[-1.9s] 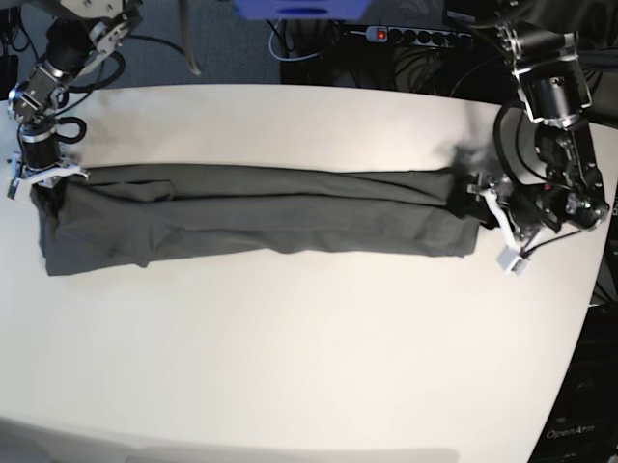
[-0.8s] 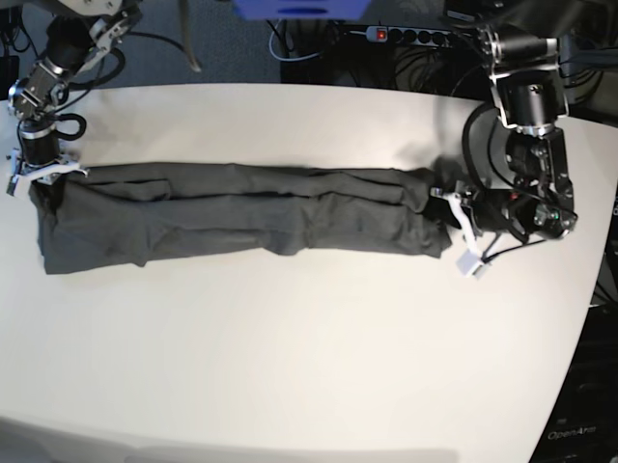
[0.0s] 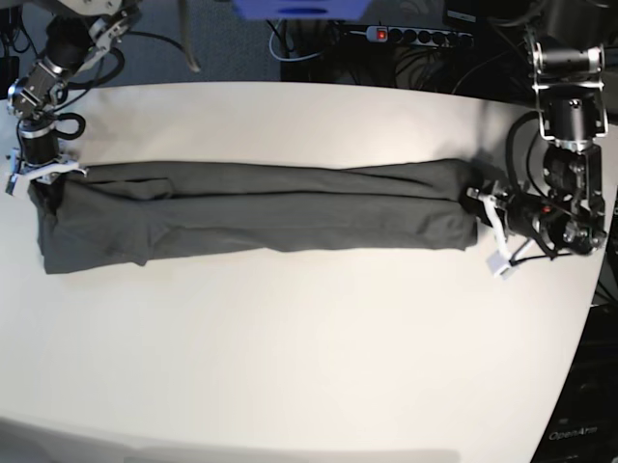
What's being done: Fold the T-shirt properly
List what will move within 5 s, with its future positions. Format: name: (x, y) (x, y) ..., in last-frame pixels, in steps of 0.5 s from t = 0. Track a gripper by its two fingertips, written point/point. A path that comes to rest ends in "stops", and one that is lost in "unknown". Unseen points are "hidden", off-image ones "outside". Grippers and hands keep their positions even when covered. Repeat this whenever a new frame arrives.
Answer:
dark grey T-shirt: (245, 210) (231, 212) (224, 213) (217, 213) (210, 214) (199, 213) (188, 213) (180, 212) stops
robot's left gripper: (465, 202)/(463, 201) (424, 220)/(422, 219) (455, 241)/(453, 239) (403, 250)/(401, 248) (328, 251)/(326, 249) (269, 247)/(267, 245) (236, 231)/(234, 230) (216, 234)/(214, 233) (207, 248)/(205, 247) (209, 252)/(207, 250) (215, 254)/(205, 248)

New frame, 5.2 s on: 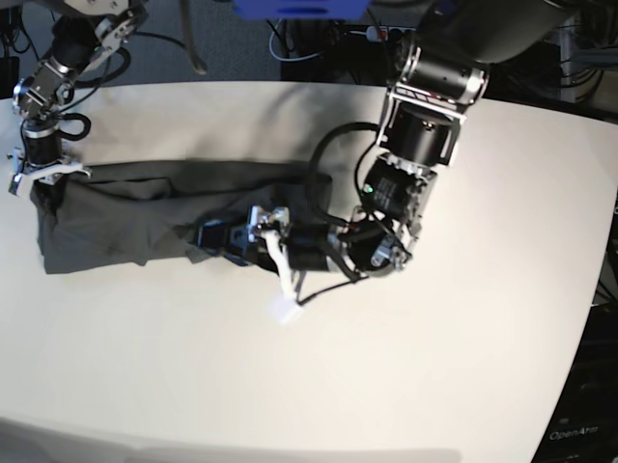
robot's left gripper: (228, 252)/(204, 237) (255, 270)/(236, 261) (282, 285)/(272, 281) (310, 263)/(309, 263) (305, 258)/(303, 257) (309, 273)/(308, 273) (303, 275)/(301, 275) (284, 260)/(282, 259) (220, 253)/(218, 251) (293, 263)/(291, 262) (288, 247)/(287, 246)

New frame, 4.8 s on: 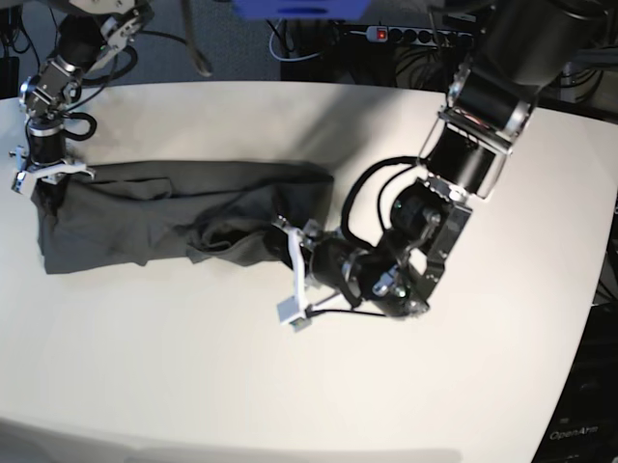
robot's left gripper: (275, 245)/(274, 244) (235, 233)/(234, 232) (219, 252)/(217, 251) (281, 272)/(279, 271) (266, 250)/(265, 248) (267, 246)/(266, 245) (278, 263)/(276, 261) (297, 264)/(295, 262) (305, 254)/(304, 253) (306, 249)/(305, 247) (280, 238)/(278, 236)

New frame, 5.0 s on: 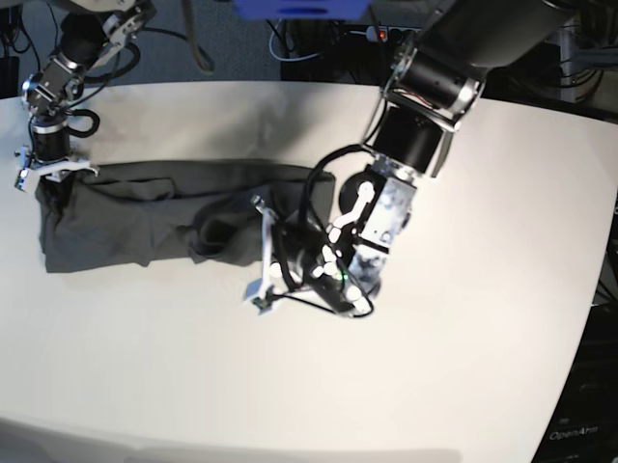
robot's left gripper: (280, 238)/(278, 236) (238, 228)/(236, 226) (191, 263)/(189, 262) (245, 261)/(243, 260) (259, 252)/(257, 251) (284, 250)/(282, 250) (265, 227)/(263, 226) (214, 231)/(212, 230) (174, 265)/(172, 265) (236, 248)/(233, 247) (272, 228)/(270, 227)

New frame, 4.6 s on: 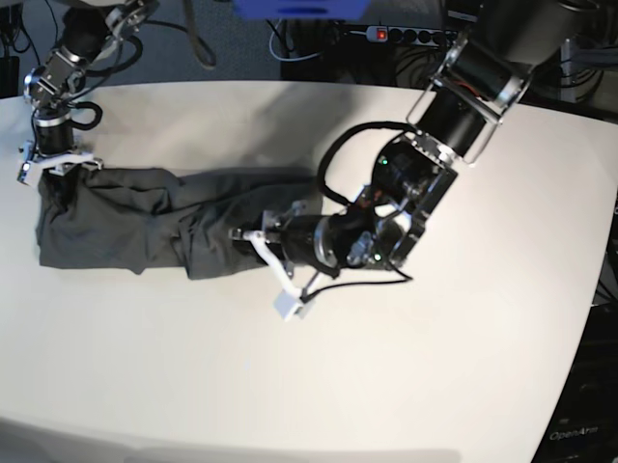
robot's left gripper: (244, 245)/(241, 245) (275, 228)/(273, 228) (297, 245)/(295, 245) (301, 236)/(299, 235) (313, 235)/(312, 235) (331, 236)/(330, 236) stops
robot's right gripper: (70, 192)/(70, 192) (70, 192)/(70, 192) (70, 192)/(70, 192) (71, 192)/(70, 192) (68, 193)/(68, 193) (53, 184)/(53, 184) (30, 200)/(29, 200) (4, 226)/(4, 226) outside (30, 243)/(29, 243) (39, 249)/(33, 247)

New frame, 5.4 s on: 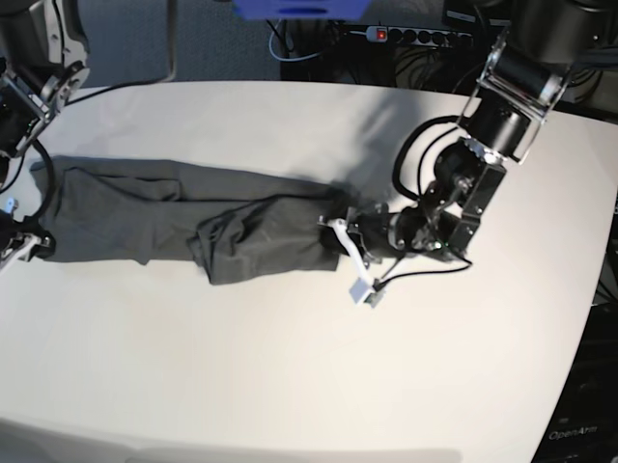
dark grey T-shirt: (186, 218) (200, 219) (218, 221) (218, 221) (219, 221) (220, 221) (221, 220) (237, 219) (253, 219) stops
robot's left gripper: (339, 235)/(338, 235) (357, 235)/(356, 234) (374, 234)/(372, 233) (374, 234)/(373, 233) (374, 234)/(373, 233) (374, 234)/(373, 233) (374, 234)/(372, 233) (374, 232)/(373, 231) (390, 231)/(389, 231) (393, 258)/(392, 258) (438, 231)/(436, 231)
robot's right gripper: (52, 253)/(44, 250) (55, 237)/(47, 233) (73, 237)/(63, 232) (82, 235)/(64, 226) (103, 236)/(85, 228) (107, 229)/(104, 228) (99, 227)/(96, 227) (125, 240)/(121, 242) (167, 228)/(163, 231) (173, 228)/(169, 231) (173, 242)/(169, 245)

